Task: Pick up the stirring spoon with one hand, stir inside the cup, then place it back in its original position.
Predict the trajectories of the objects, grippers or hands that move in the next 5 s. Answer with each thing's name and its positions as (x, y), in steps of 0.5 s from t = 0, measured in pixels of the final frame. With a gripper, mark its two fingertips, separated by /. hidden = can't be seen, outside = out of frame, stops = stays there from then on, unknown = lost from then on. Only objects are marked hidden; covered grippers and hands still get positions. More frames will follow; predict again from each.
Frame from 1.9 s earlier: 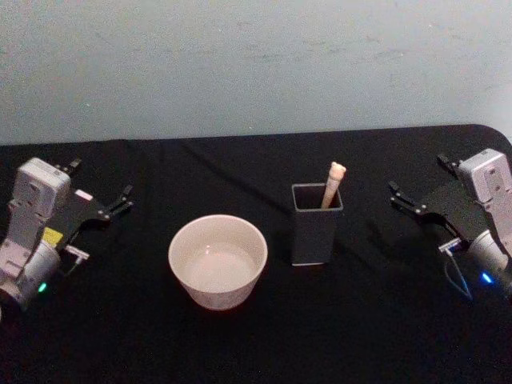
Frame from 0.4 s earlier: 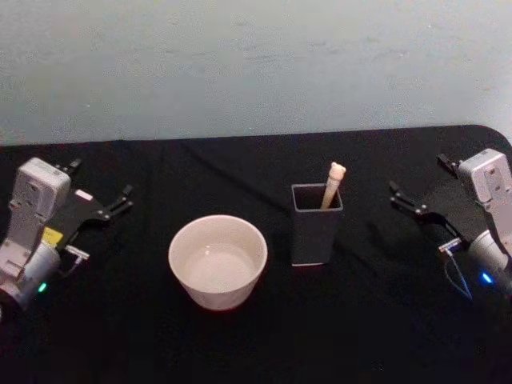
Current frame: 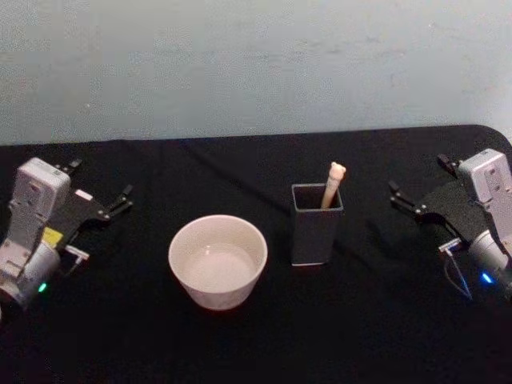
metal spoon with beige handle: (325, 207) (325, 207) (325, 207) (325, 207) (325, 207) (325, 207) (325, 207) (325, 201) (324, 193) (324, 186) (325, 144)
robot's right gripper: (396, 186)/(441, 160) (396, 186)/(441, 160) (382, 181)/(426, 156) (344, 200)/(379, 173) (318, 185)/(352, 161) (313, 182)/(348, 158) (316, 179)/(345, 159) (324, 173)/(337, 165) (326, 173)/(334, 167) (326, 154)/(334, 148) (338, 102)/(347, 95)

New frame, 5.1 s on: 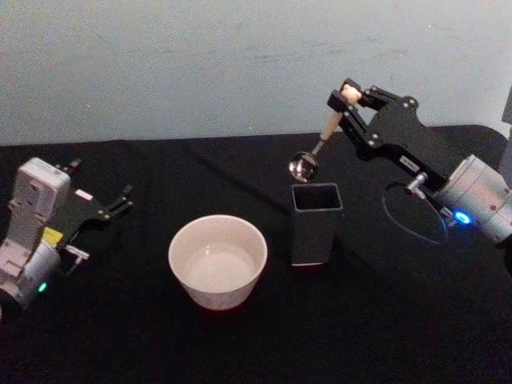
metal spoon with beige handle: (325, 134) (268, 157) (229, 199) (217, 218) (226, 219) (234, 220) (234, 249) (211, 244) (220, 223) (239, 224) (232, 248)
robot's right gripper: (335, 94)/(344, 86) (274, 121)/(282, 112) (228, 169)/(235, 158) (212, 191)/(218, 180) (209, 198)/(215, 187) (227, 194)/(234, 184) (228, 223)/(234, 212) (205, 216)/(211, 205) (214, 195)/(221, 185) (234, 197)/(241, 187) (225, 228)/(231, 216)

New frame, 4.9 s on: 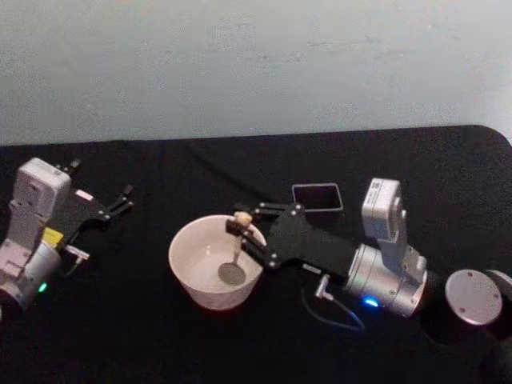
metal spoon with beige handle: (237, 249) (212, 246) (224, 237) (236, 229) (233, 252) (213, 251) (217, 228) (226, 230) (235, 238) (228, 250) (221, 232)
robot's right gripper: (230, 223)/(236, 212) (205, 219)/(211, 208) (216, 198)/(223, 188) (229, 197)/(236, 187) (230, 226)/(236, 215) (203, 227)/(209, 216) (210, 197)/(217, 186) (219, 195)/(226, 185) (239, 197)/(247, 187) (223, 222)/(229, 211) (202, 203)/(209, 193)

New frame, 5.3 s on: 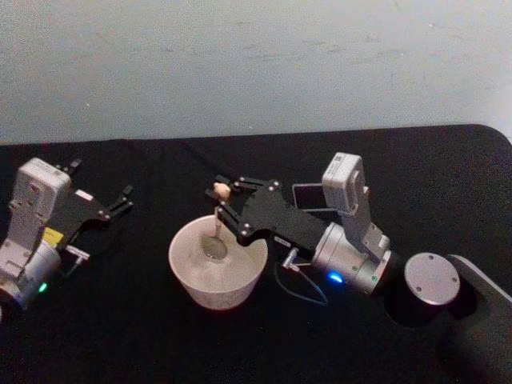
metal spoon with beige handle: (218, 222) (233, 197) (249, 172) (287, 159) (330, 148) (329, 169) (323, 192) (320, 201) (317, 210) (317, 212) (321, 209)
robot's right gripper: (211, 192)/(218, 183) (219, 188)/(226, 178) (242, 145)/(251, 135) (304, 101)/(313, 91) (335, 113)/(344, 104) (333, 129)/(342, 121) (326, 156)/(334, 149) (319, 172)/(328, 167) (317, 178)/(326, 173) (317, 178)/(326, 173) (307, 182)/(333, 167)

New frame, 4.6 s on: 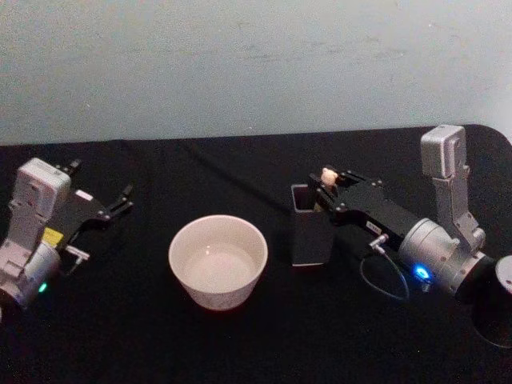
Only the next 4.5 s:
robot's right gripper: (315, 179)/(327, 172) (305, 184)/(335, 166) (304, 173)/(344, 150) (362, 119)/(411, 105) (354, 176)/(399, 159) (350, 184)/(394, 167) stops

